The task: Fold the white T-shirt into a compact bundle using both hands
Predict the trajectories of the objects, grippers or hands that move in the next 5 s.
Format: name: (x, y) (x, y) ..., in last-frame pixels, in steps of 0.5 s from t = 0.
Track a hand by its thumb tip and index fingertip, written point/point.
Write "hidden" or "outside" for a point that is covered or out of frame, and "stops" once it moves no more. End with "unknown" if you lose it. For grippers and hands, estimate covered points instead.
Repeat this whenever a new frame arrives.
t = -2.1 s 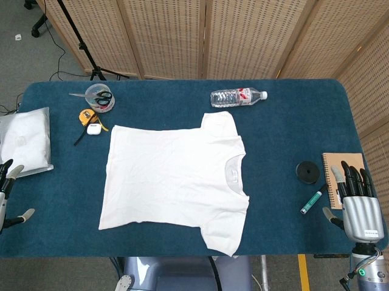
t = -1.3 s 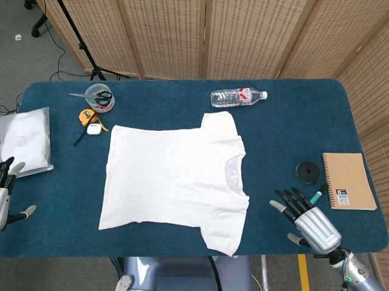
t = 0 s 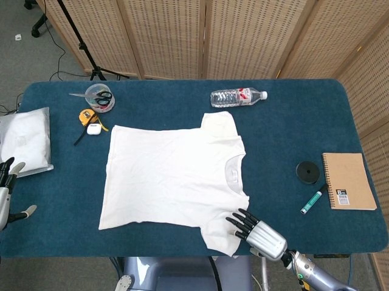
left robot hand: (35, 207)/(24, 164) (35, 206)/(23, 163) (35, 206)/(22, 163) (35, 206)/(22, 163) (34, 206)/(22, 163) (35, 206)/(22, 164) (34, 206)/(22, 163) (48, 210)/(42, 168) (72, 218)/(73, 184) (95, 228)/(100, 206) (102, 230)/(107, 213)
right robot hand: (250, 250)/(232, 232) (246, 247)/(226, 228) (241, 244)/(223, 225) (239, 243)/(223, 226) (238, 241)/(224, 227) (237, 240)/(224, 227) (233, 234)/(225, 226) (236, 234)/(228, 226) (239, 233)/(230, 226) stops

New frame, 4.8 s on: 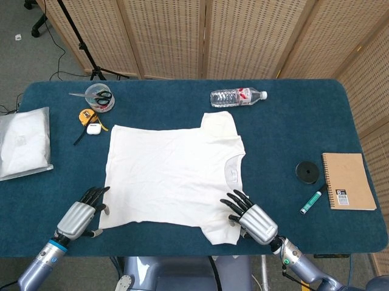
white T-shirt: (177, 178) (177, 178) (177, 178) (178, 178) (178, 178) (176, 179) (172, 186) (170, 196) (171, 198) (171, 187) (171, 176)
left robot hand: (101, 230)/(108, 213) (103, 229)/(107, 215) (101, 221)/(105, 212) (101, 212)/(104, 209) (98, 208)/(102, 207) (93, 209)/(97, 210) (89, 221)/(93, 221) (89, 233)/(93, 233) (92, 223)/(96, 223) (94, 193)/(98, 191) (93, 168)/(96, 165)
right robot hand: (241, 231)/(232, 224) (241, 231)/(232, 224) (241, 231)/(232, 224) (241, 231)/(232, 224) (241, 231)/(232, 225) (241, 238)/(232, 232) (244, 248)/(235, 242) (242, 262)/(234, 259) (242, 254)/(232, 249) (238, 216)/(232, 210) (231, 182)/(225, 175)

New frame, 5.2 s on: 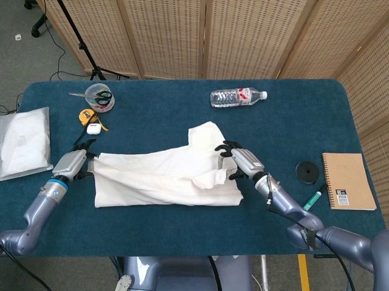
white T-shirt: (170, 173) (167, 169) (168, 169) (168, 168) stops
left robot hand: (92, 161)/(95, 159) (84, 153)/(87, 152) (95, 159)/(95, 150) (90, 161)/(89, 128) (83, 153)/(78, 118) (81, 155)/(77, 121) (78, 155)/(75, 122) (81, 161)/(80, 127) (86, 168)/(91, 137) (87, 175)/(97, 152) (95, 176)/(105, 156)
right robot hand: (227, 174)/(220, 167) (220, 165)/(215, 158) (221, 162)/(216, 155) (223, 153)/(217, 144) (223, 141)/(219, 133) (220, 136)/(219, 123) (215, 131)/(225, 95) (214, 135)/(219, 96) (253, 172)/(253, 131) (277, 191)/(282, 150) (278, 189)/(287, 148)

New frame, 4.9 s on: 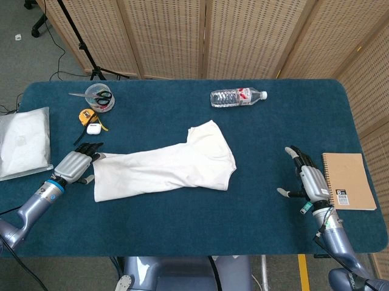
white T-shirt: (167, 165) (167, 165) (168, 165) (169, 164) (167, 164) (143, 164) (96, 165) (100, 164) (118, 164) (123, 165) (122, 165)
left robot hand: (94, 176)/(105, 156) (98, 173)/(108, 155) (100, 169)/(109, 153) (103, 165)/(110, 153) (99, 160)/(104, 154) (69, 157)/(74, 151) (17, 156)/(21, 149) (44, 147)/(49, 140) (102, 145)/(107, 139) (123, 154)/(134, 132) (112, 163)/(126, 132)

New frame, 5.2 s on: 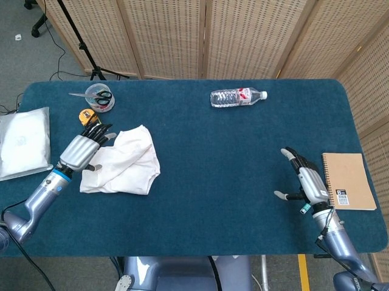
left robot hand: (101, 166)/(115, 135) (101, 168)/(113, 143) (101, 165)/(111, 145) (105, 162)/(114, 148) (112, 163)/(119, 153) (127, 172)/(138, 159) (132, 178)/(148, 154) (136, 179)/(149, 149) (144, 185)/(158, 156) (136, 172)/(144, 137) (72, 169)/(62, 129)

